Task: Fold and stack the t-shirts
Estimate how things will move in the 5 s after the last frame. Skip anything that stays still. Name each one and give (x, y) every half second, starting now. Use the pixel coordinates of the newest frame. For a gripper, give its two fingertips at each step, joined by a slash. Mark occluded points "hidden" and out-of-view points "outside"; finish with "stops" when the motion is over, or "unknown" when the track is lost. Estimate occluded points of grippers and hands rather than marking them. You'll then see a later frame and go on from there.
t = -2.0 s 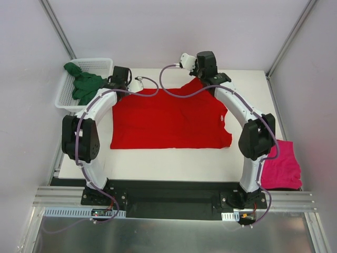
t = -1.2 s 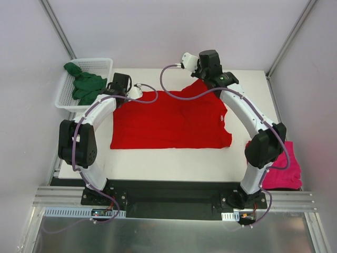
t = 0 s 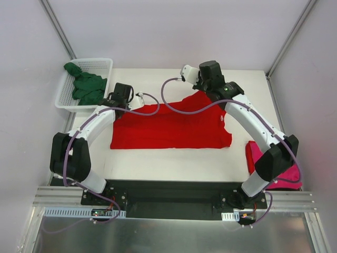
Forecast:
robot's left gripper: (111, 106)/(111, 107) (111, 108)/(111, 109) (111, 108)/(111, 109) (111, 108)/(111, 109) (114, 113)/(114, 114) (113, 118)/(113, 119) (111, 111)/(114, 129) (112, 106)/(117, 124) (116, 91)/(123, 108) (115, 106)/(120, 124) (114, 110)/(120, 127)
robot's right gripper: (211, 80)/(211, 80) (210, 86)/(210, 86) (213, 97)/(213, 97) (213, 104)/(213, 104) (213, 111)/(213, 111) (212, 117)/(212, 117) (209, 128)/(214, 109) (210, 121)/(215, 102) (216, 115)/(224, 98) (215, 126)/(220, 109) (212, 122)/(216, 108)

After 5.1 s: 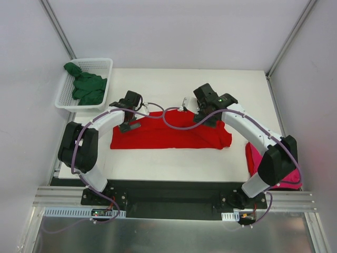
robot's left gripper: (113, 110)/(120, 127) (114, 113)/(120, 130) (113, 113)/(120, 130) (112, 110)/(119, 128) (110, 111)/(117, 129) (98, 110)/(107, 127) (98, 107)/(106, 124) (96, 106)/(104, 123) (96, 106)/(104, 123) (96, 106)/(104, 123) (109, 108)/(115, 126)
robot's right gripper: (212, 122)/(216, 108) (213, 132)/(217, 119) (209, 131)/(214, 119) (206, 128)/(210, 118) (210, 129)/(213, 122) (210, 124)/(210, 124) (205, 133)/(205, 133) (202, 142)/(202, 142) (198, 154)/(199, 149) (199, 144)/(203, 136) (215, 117)/(219, 112)

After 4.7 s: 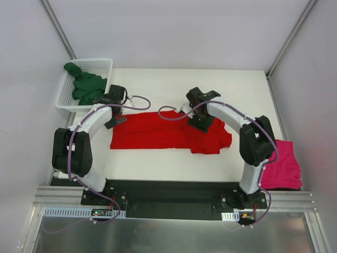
robot's left gripper: (97, 106)/(105, 123) (118, 109)/(122, 127) (133, 115)/(135, 133) (143, 118)/(143, 136) (143, 118)/(143, 136) (144, 119)/(144, 137) (144, 121)/(144, 139) (146, 121)/(145, 139) (152, 110)/(154, 129) (152, 131)/(158, 148) (152, 133)/(158, 149)
robot's right gripper: (206, 133)/(210, 125) (217, 116)/(221, 111) (216, 117)/(219, 113) (213, 119)/(216, 115) (213, 121)/(216, 117) (213, 115)/(213, 115) (213, 112)/(213, 112) (214, 111)/(214, 111) (213, 112)/(213, 112) stops

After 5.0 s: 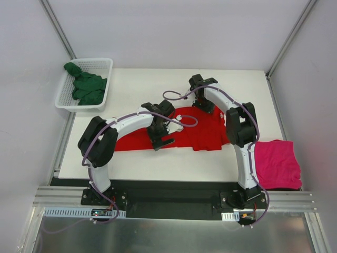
robot's left gripper: (151, 134)/(157, 150) (149, 136)/(154, 152) (148, 137)/(153, 153) (146, 138)/(150, 155) (143, 141)/(147, 158) (146, 144)/(149, 161) stops
robot's right gripper: (212, 113)/(212, 113) (212, 113)/(212, 113) (212, 110)/(212, 110) (212, 107)/(212, 107) (212, 105)/(212, 105) (213, 105)/(213, 105) (213, 105)/(213, 105) (212, 100)/(212, 100) (212, 97)/(212, 97) (212, 94)/(212, 94) (212, 93)/(212, 91)

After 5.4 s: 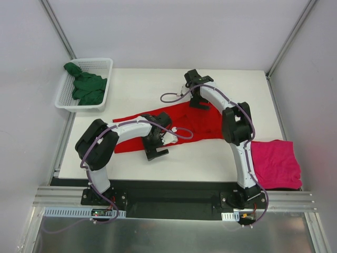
red t-shirt: (173, 124) (171, 123) (170, 123) (169, 123) (168, 123) (166, 123) (165, 123) (165, 123) (166, 125) (168, 125) (172, 123)
robot's left gripper: (145, 144)/(150, 160) (125, 120)/(137, 132) (124, 118)/(135, 130) (118, 110)/(130, 122) (115, 114)/(127, 125) (111, 113)/(123, 125) (110, 109)/(122, 121) (109, 112)/(122, 123) (109, 105)/(122, 118) (107, 109)/(120, 121) (112, 111)/(123, 124)
robot's right gripper: (210, 107)/(214, 91) (203, 121)/(209, 106) (200, 138)/(206, 125) (197, 142)/(201, 129) (194, 138)/(198, 124) (194, 137)/(199, 124) (190, 135)/(195, 122) (190, 136)/(195, 124) (195, 140)/(199, 128) (198, 140)/(202, 127) (204, 134)/(209, 120)

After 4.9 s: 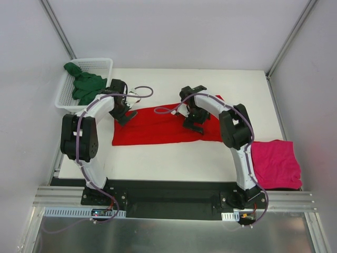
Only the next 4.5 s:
robot's left gripper: (112, 112)/(123, 125) (109, 111)/(120, 125) (103, 103)/(116, 115) (111, 107)/(122, 119) (115, 111)/(121, 118) (116, 116)/(119, 120) (117, 114)/(117, 114) (116, 112)/(116, 112) (115, 112)/(116, 113) (113, 107)/(113, 108)
robot's right gripper: (203, 134)/(209, 120) (206, 137)/(211, 123) (207, 137)/(212, 123) (207, 137)/(212, 123) (206, 137)/(211, 123) (205, 136)/(209, 122) (205, 136)/(209, 122) (203, 136)/(208, 122) (201, 139)/(205, 125) (200, 139)/(205, 126)

